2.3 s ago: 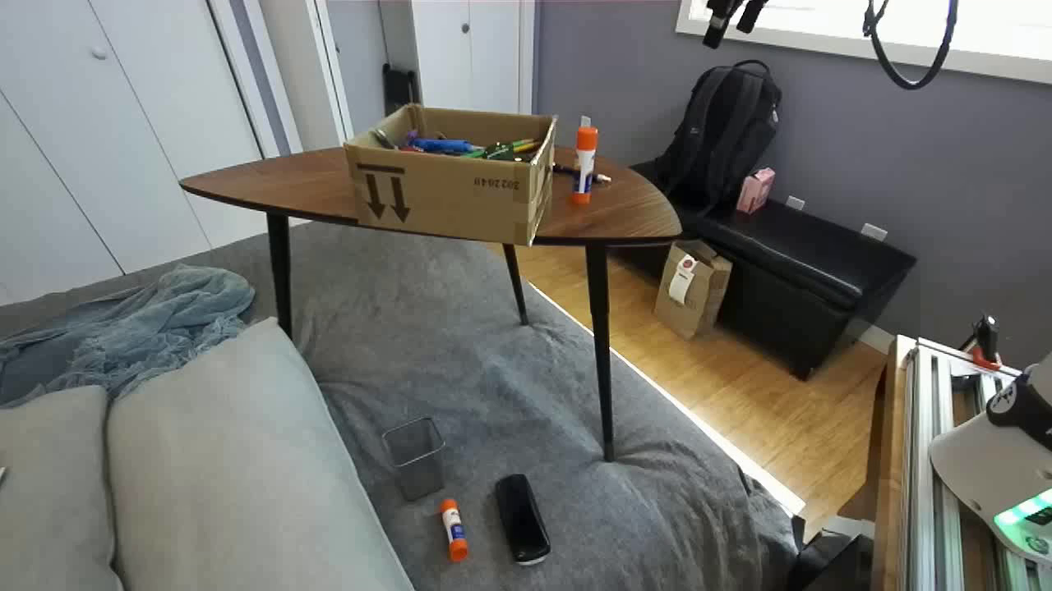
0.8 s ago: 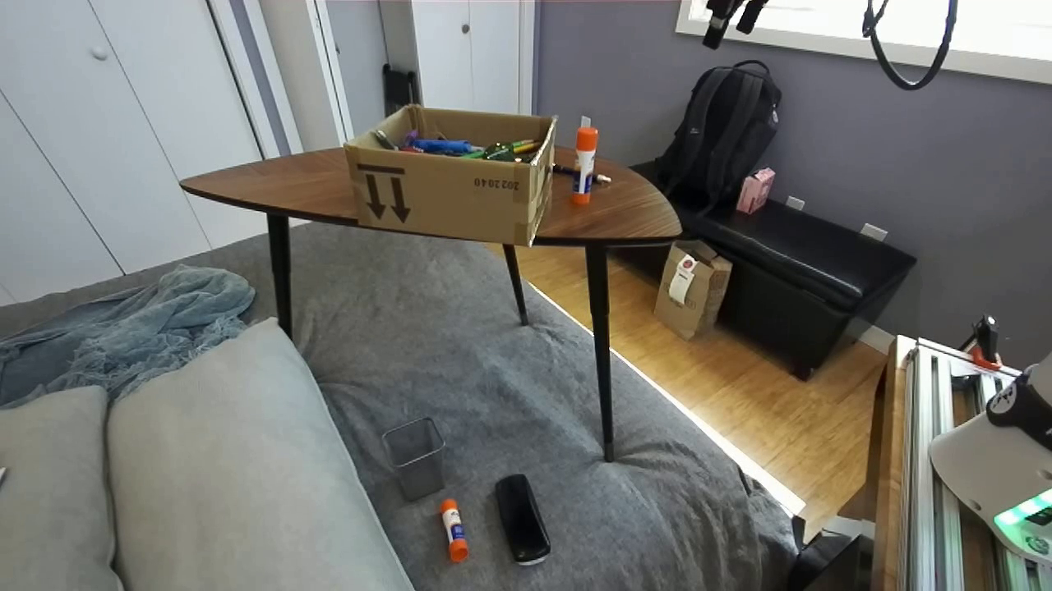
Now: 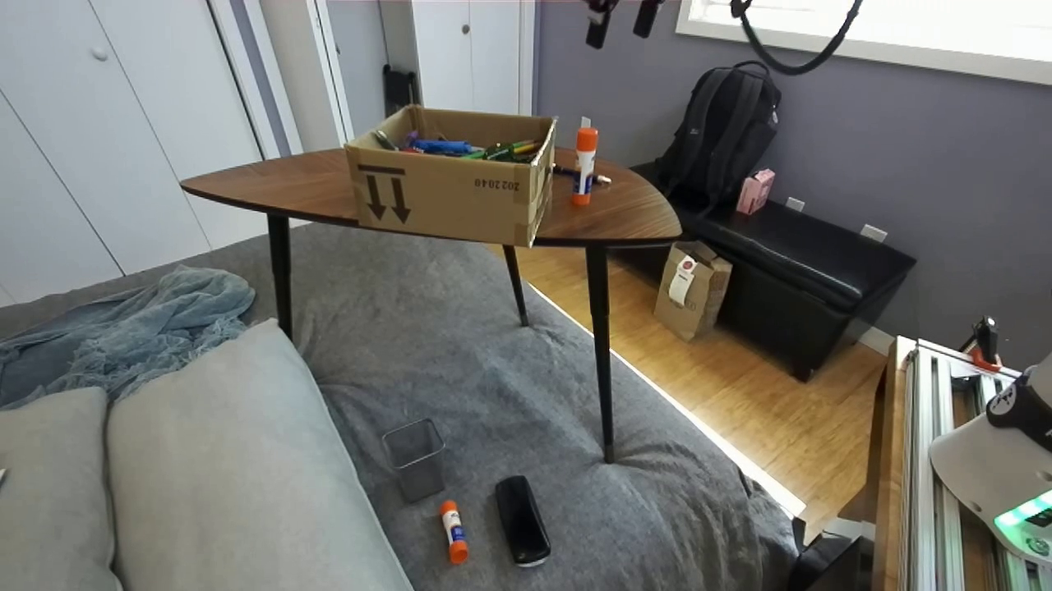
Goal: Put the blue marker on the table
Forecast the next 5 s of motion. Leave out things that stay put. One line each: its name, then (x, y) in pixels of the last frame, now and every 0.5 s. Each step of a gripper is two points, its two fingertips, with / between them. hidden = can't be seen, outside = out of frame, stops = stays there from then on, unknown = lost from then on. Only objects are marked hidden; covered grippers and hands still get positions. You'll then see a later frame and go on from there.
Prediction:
blue marker: (442, 144) (442, 144) (442, 144) (442, 144) (442, 144) (442, 144) (442, 144) (451, 118) (464, 82) (476, 47) (507, 32)
gripper: (641, 32)/(598, 43) (560, 46)/(509, 55) (539, 50)/(487, 59) (528, 84)/(478, 94) (499, 117)/(450, 126) (476, 126)/(428, 135) (459, 140)/(427, 147) (450, 144)/(431, 147) (441, 134)/(430, 135) (482, 51)/(470, 46) (561, 0)/outside

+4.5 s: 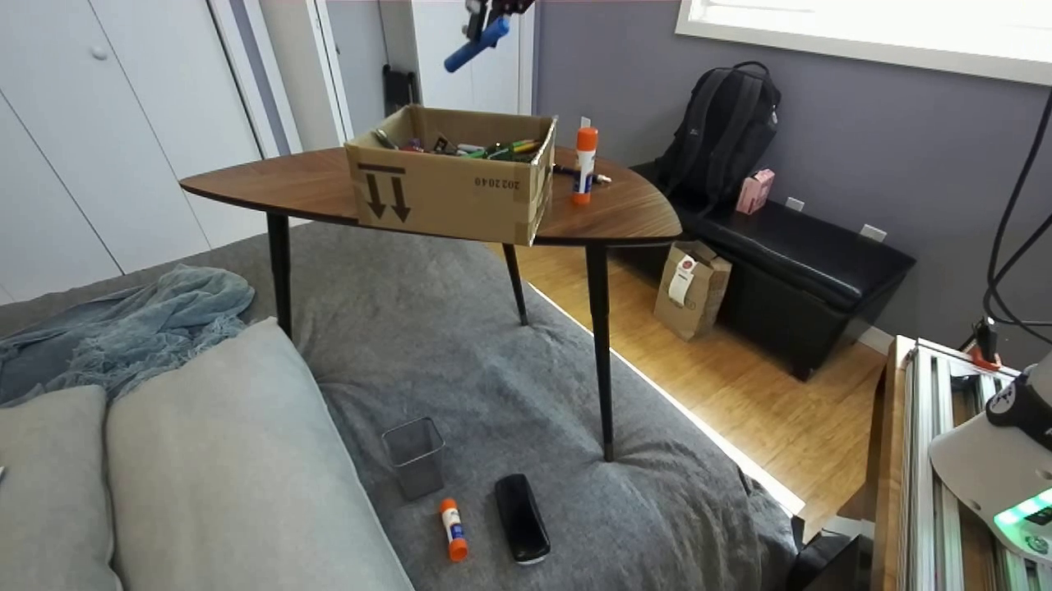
blue marker: (477, 44) (510, 31) (542, 17) (570, 17) (572, 45) (567, 72) (555, 97) (548, 118) (544, 127) (545, 133) (551, 136)
gripper: (489, 44)/(477, 39) (562, 0)/outside (562, 3)/outside (590, 11)/(579, 2) (591, 38)/(580, 30) (576, 74)/(565, 68) (561, 104)/(550, 99) (554, 125)/(544, 121) (551, 135)/(541, 131) (553, 139)/(535, 132) (565, 131)/(522, 114)

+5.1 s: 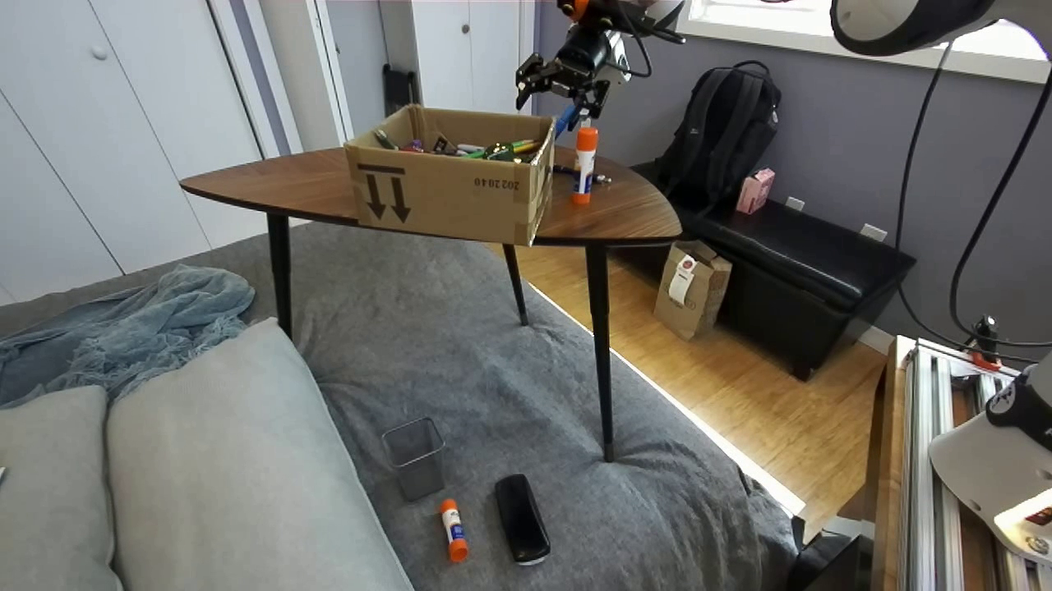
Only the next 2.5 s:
blue marker: (552, 136) (551, 153) hidden (551, 294) hidden (653, 348)
gripper: (568, 129)/(520, 110) (575, 130)/(526, 114) (599, 121)/(549, 111) (602, 89)/(552, 79) (588, 41)/(537, 33) outside

